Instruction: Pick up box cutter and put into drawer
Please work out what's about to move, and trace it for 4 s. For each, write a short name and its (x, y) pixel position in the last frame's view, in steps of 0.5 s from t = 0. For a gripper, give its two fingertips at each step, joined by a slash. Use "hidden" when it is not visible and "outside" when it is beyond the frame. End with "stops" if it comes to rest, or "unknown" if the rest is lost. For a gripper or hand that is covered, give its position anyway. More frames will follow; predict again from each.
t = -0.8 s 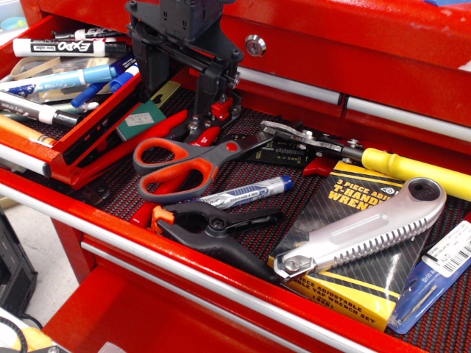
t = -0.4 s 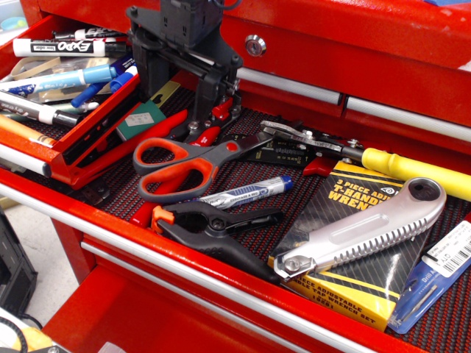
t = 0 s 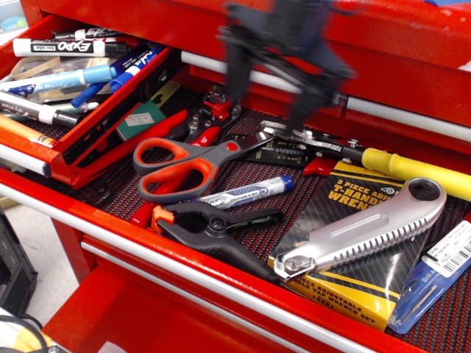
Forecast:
silver box cutter: (366, 230) (366, 230) (366, 230) (366, 230) (366, 230) (338, 215) (272, 132) (180, 67) (103, 45)
black robot gripper: (233, 101)/(292, 131) (361, 163)/(430, 199) (383, 215)/(438, 265) (352, 214)/(401, 262) (350, 216)/(397, 261) (331, 198)/(363, 238) (280, 123)/(299, 158) (195, 63)/(207, 92) (117, 42)/(126, 68)

